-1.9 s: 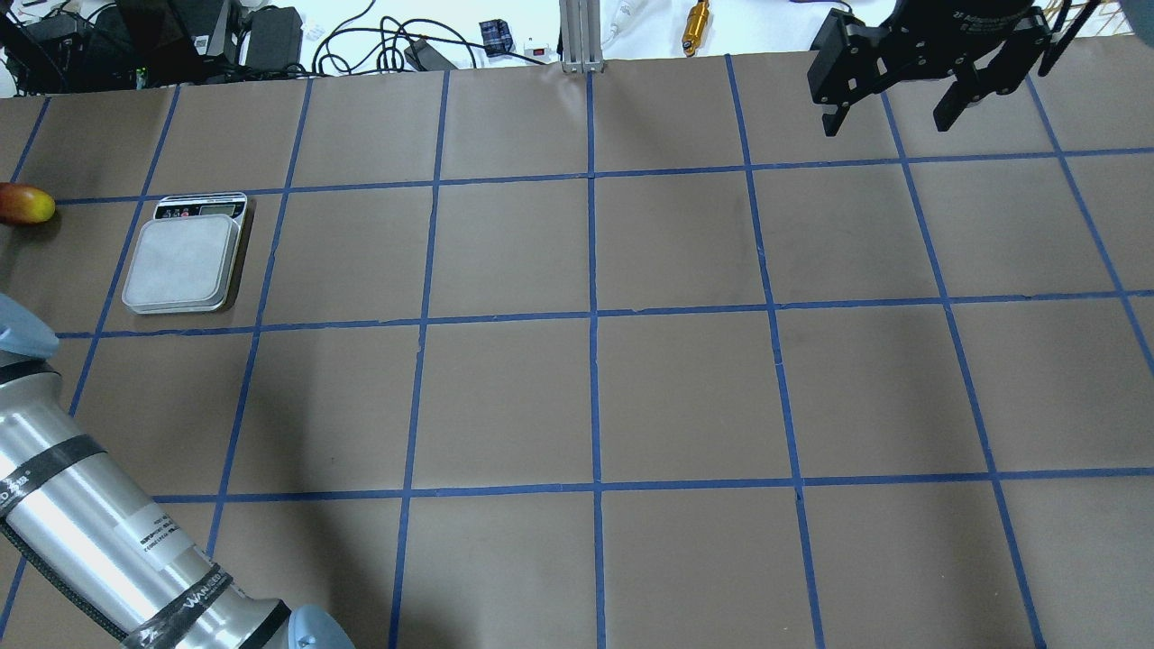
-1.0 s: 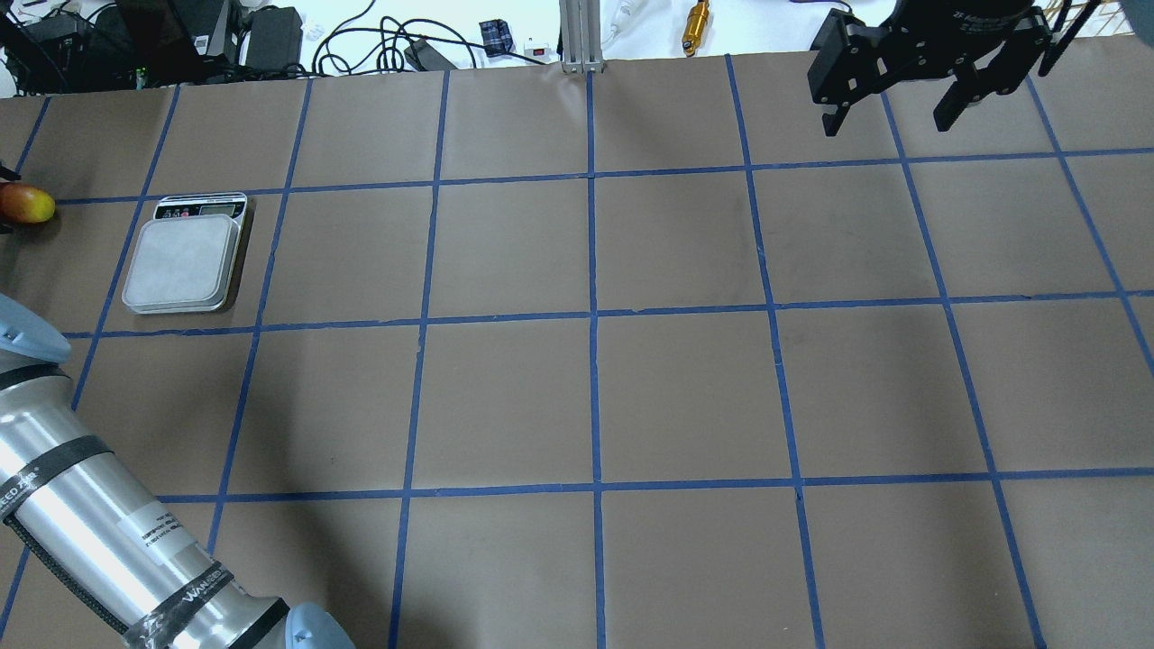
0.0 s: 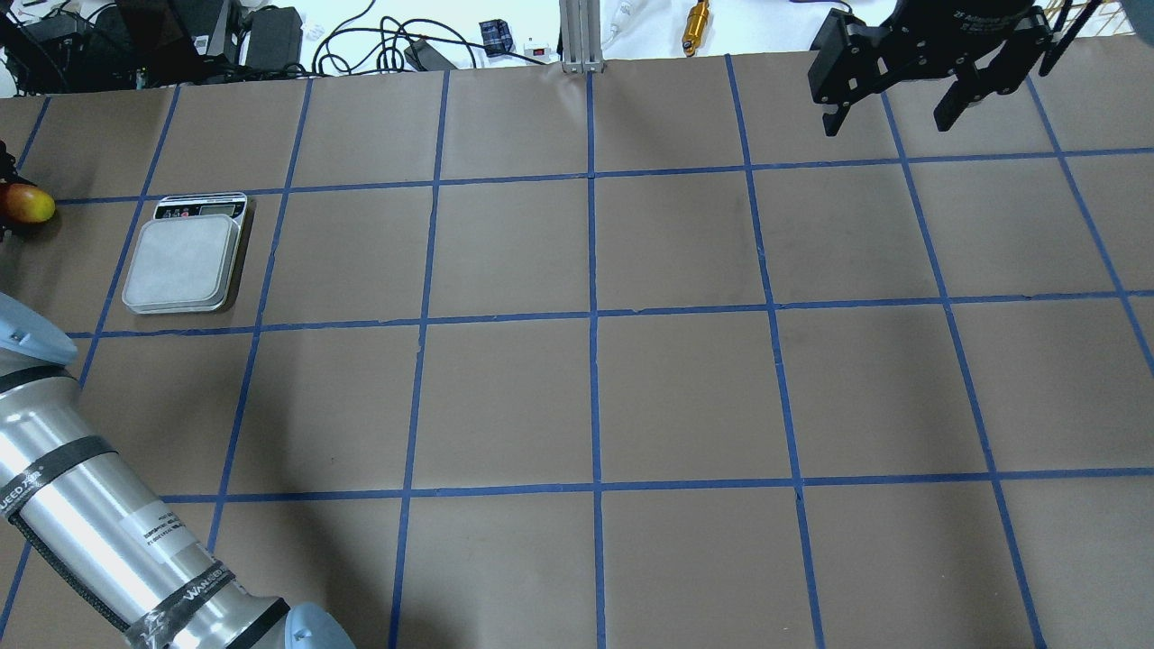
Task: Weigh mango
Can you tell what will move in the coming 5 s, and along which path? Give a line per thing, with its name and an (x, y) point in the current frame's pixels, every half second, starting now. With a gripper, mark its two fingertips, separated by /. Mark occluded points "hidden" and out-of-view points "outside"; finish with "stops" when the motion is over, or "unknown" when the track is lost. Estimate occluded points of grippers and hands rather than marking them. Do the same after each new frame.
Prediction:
red-yellow mango: (16, 204) (15, 203) (7, 200) (13, 203) (64, 214) (104, 226) (143, 237) (159, 243) stops
robot's left gripper: outside outside outside outside outside (40, 188)/(39, 226) (65, 197)/(65, 235) (71, 200)/(70, 238) (53, 182)/(53, 239) (8, 170)/(5, 231) outside

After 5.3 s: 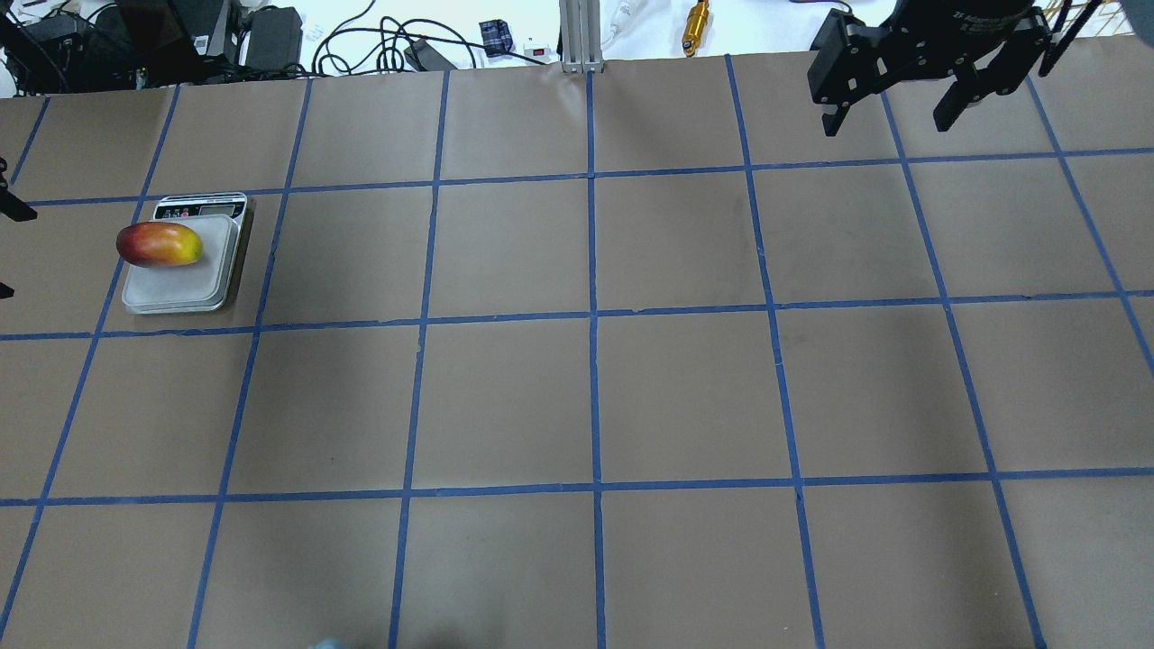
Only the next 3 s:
robot's left gripper: outside outside outside (98, 201)/(167, 245) (136, 199)/(231, 212) (125, 165)/(227, 160) (124, 164)/(226, 158)

